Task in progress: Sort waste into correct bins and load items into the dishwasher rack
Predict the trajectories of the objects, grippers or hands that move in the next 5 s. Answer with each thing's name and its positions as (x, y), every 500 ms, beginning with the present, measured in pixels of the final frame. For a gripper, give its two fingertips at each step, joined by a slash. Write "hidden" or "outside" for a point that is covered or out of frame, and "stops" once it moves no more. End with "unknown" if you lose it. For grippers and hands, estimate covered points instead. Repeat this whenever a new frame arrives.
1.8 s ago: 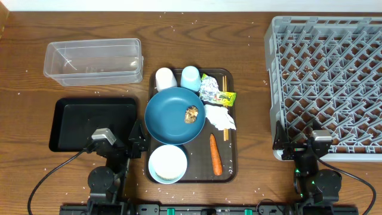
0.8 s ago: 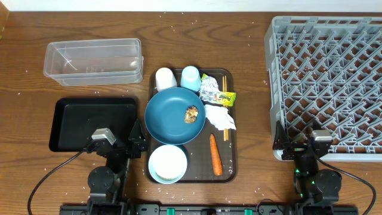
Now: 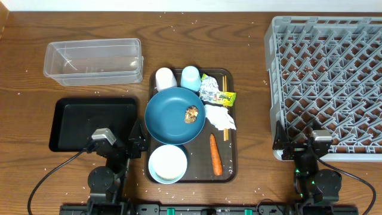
robot's left gripper: (113, 124)/(138, 120) (113, 124)/(138, 120) (113, 124)/(138, 120) (113, 124)/(138, 120) (123, 124)/(145, 121) (161, 137)/(173, 144) (143, 152)/(165, 145) (148, 155)/(177, 152) (180, 156)/(211, 157) (176, 162)/(207, 163) (178, 160)/(207, 161)

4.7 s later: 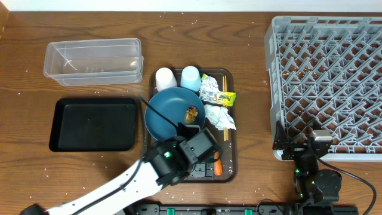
small light blue bowl: hidden (168, 164) (168, 164) (168, 164) (168, 165) (168, 166) (167, 165) (139, 144) (124, 122) (119, 112) (116, 110)
robot's left gripper: (176, 162)/(207, 163) (178, 163)/(202, 164) (174, 165)/(193, 164) (180, 164)/(194, 163) (180, 168)/(187, 167) (183, 167)/(183, 167) (187, 164)/(188, 164) (156, 136)/(156, 135) (140, 106)/(140, 106) (126, 100)/(126, 99) (117, 98)/(117, 98)

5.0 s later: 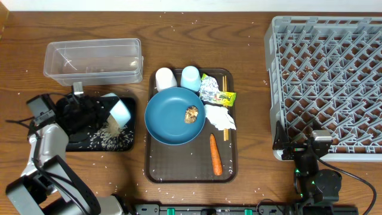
small light blue bowl: (116, 110) (106, 108) (104, 107) (105, 109) (106, 111) (105, 116) (99, 107) (103, 109) (99, 107) (94, 103) (93, 101)
robot's left gripper: (117, 98)/(117, 98) (104, 97)/(104, 96) (100, 96)/(100, 95) (100, 96)/(100, 96) (102, 98)/(101, 98) (102, 103)/(102, 102) (96, 95)/(96, 95) (96, 95)/(96, 94) (91, 94)/(91, 93) (89, 89)/(89, 88) (88, 88)/(88, 88)

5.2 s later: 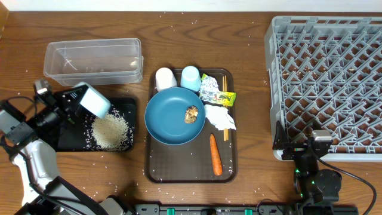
small light blue bowl: (92, 100) (90, 92) (92, 84) (92, 78) (80, 78) (72, 75) (66, 72) (72, 78) (92, 89) (106, 96) (101, 89)
robot's left gripper: (88, 87)/(87, 86) (82, 77)/(81, 76) (87, 70)/(87, 70) (97, 71)/(97, 71) (80, 67)/(79, 67) (72, 66)/(72, 66) (67, 63)/(66, 62) (73, 69)/(73, 69) (102, 84)/(101, 84) (101, 83)/(101, 82) (96, 76)/(96, 76)

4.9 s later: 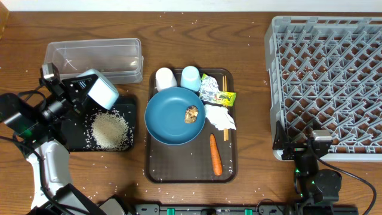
small light blue bowl: (100, 89) (105, 88) (107, 96) (79, 97) (77, 118) (88, 133) (100, 156) (122, 170) (142, 181) (159, 179) (168, 172)
robot's left gripper: (96, 76)/(96, 76) (105, 78)/(105, 78) (118, 99)/(118, 99) (68, 75)/(68, 75) (69, 106)/(69, 105) (99, 117)/(100, 116) (113, 139)/(113, 138) (143, 154)/(143, 154) (164, 171)/(165, 171) (184, 166)/(185, 166) (187, 165)/(188, 165)

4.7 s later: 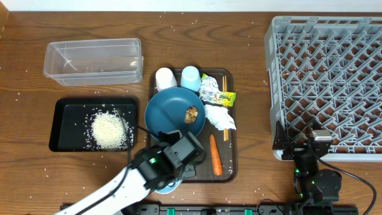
small light blue bowl: (164, 175) (171, 170) (171, 165) (172, 165) (173, 165) (173, 165) (173, 165) (173, 165) (173, 165) (173, 166) (175, 170)
robot's left gripper: (183, 168)/(184, 168) (189, 164)/(190, 164) (183, 166)/(192, 164) (184, 159)/(200, 156) (177, 156)/(201, 155) (189, 126)/(212, 128) (188, 122)/(206, 126) (192, 123)/(210, 127) (189, 130)/(202, 133) (197, 131)/(198, 131) (199, 130)/(200, 130)

